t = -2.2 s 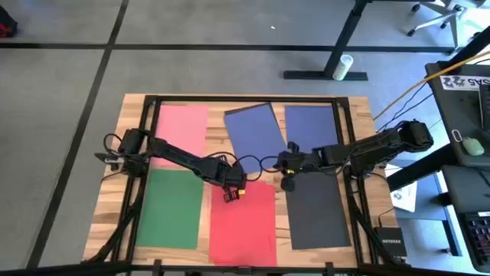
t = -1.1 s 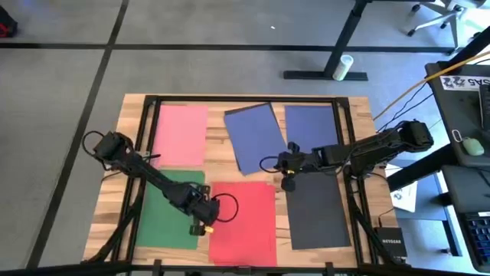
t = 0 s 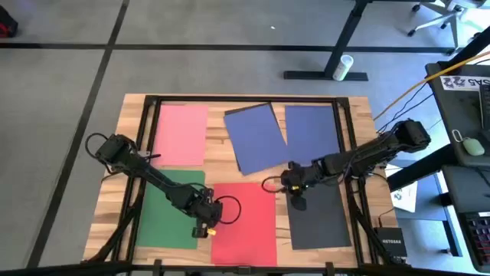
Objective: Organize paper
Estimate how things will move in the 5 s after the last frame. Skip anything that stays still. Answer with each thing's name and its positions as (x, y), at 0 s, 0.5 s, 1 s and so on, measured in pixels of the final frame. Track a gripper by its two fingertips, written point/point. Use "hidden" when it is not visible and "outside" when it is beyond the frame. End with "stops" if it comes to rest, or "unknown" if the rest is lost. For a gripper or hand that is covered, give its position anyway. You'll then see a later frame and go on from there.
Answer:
left gripper: (211, 218)/(212, 215) (211, 218)/(213, 215) (212, 218)/(214, 215) (213, 218)/(215, 215) (214, 217)/(215, 214) (215, 217)/(216, 214) (215, 215)/(216, 212) (218, 204)/(219, 201) (227, 180)/(227, 177) stops
right gripper: (286, 189)/(286, 186) (282, 191)/(281, 188) (278, 193)/(277, 190) (278, 193)/(277, 190) (278, 193)/(277, 190) (278, 193)/(277, 190) (277, 193)/(276, 190) (276, 191)/(275, 188) (276, 191)/(275, 188) (276, 191)/(275, 188) (273, 186)/(272, 182)

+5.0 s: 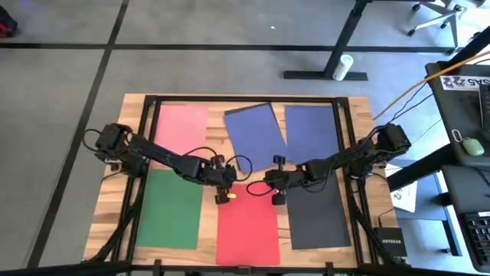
blue paper sheet: (256, 139) (256, 139) (257, 137) (258, 136) (257, 139) (256, 143) (259, 139) (271, 136) (281, 135) (286, 133) (291, 131)
left gripper: (228, 183)/(229, 180) (218, 193)/(220, 190) (210, 198)/(212, 195) (206, 201)/(207, 197) (203, 204)/(205, 201) (201, 206)/(202, 203) (199, 206)/(201, 203) (198, 207)/(199, 204) stops
right gripper: (273, 186)/(272, 182) (266, 182)/(265, 172) (261, 176)/(261, 165) (258, 172)/(258, 162) (254, 171)/(254, 166) (253, 171)/(253, 169) (259, 166)/(259, 164) (278, 158)/(279, 156) (290, 151)/(291, 149) (287, 149)/(288, 146) (286, 147)/(287, 145)

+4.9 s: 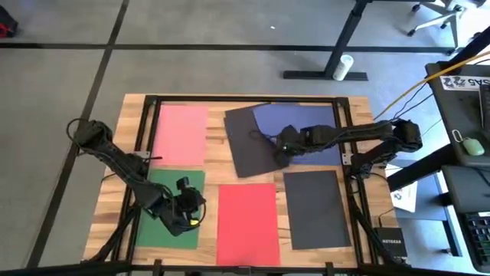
blue paper sheet: (289, 131) (297, 131) (299, 137) (301, 142) (304, 145) (309, 138) (311, 136) stops
black paper sheet: (256, 143) (256, 143) (256, 143) (256, 143) (256, 143) (256, 143) (256, 143) (256, 143) (256, 143) (255, 142) (246, 140)
right gripper: (285, 146)/(286, 144) (292, 150)/(292, 147) (288, 155)/(289, 152) (284, 160)/(285, 158) (281, 163)/(282, 161) (284, 158)/(284, 155) (285, 159)/(286, 154) (287, 161)/(288, 155) (283, 161)/(283, 156) (275, 160)/(276, 156) (265, 157)/(266, 153)

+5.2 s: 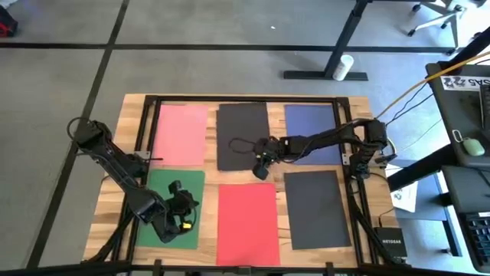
black paper sheet: (243, 140) (243, 140) (242, 139) (242, 139) (244, 141) (259, 151) (285, 168) (304, 189) (320, 205) (319, 204) (316, 203)
right gripper: (261, 156)/(262, 152) (267, 170)/(267, 162) (267, 173)/(266, 166) (264, 170)/(263, 165) (264, 169)/(262, 165) (279, 176)/(278, 173) (306, 193)/(306, 191) (330, 214)/(329, 212) (348, 230)/(348, 228) (347, 230)/(347, 227) (340, 231)/(340, 229)

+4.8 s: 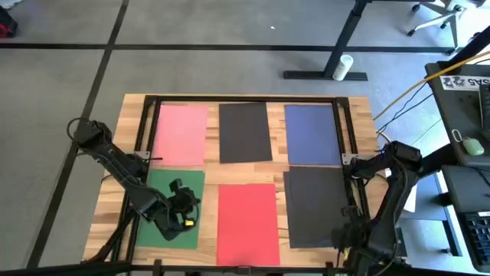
left gripper: (191, 210)/(192, 207) (191, 209)/(193, 206) (194, 208)/(195, 204) (196, 206)/(198, 203) stops
right gripper: (346, 230)/(346, 228) (331, 232)/(332, 230) (332, 235)/(333, 232) (334, 237)/(334, 235) (335, 236)/(336, 233) (337, 233)/(338, 231) (338, 232)/(340, 229) (336, 232)/(341, 229) (336, 233)/(343, 227) (321, 224)/(327, 218) (303, 212)/(305, 206)

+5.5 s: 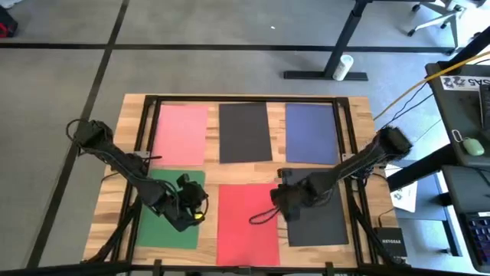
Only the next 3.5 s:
right gripper: (285, 200)/(284, 194) (287, 182)/(286, 177) (288, 171)/(288, 167) (287, 171)/(287, 168) (287, 171)/(287, 168) (286, 172)/(286, 169) (282, 175)/(282, 172) (280, 180)/(280, 177)

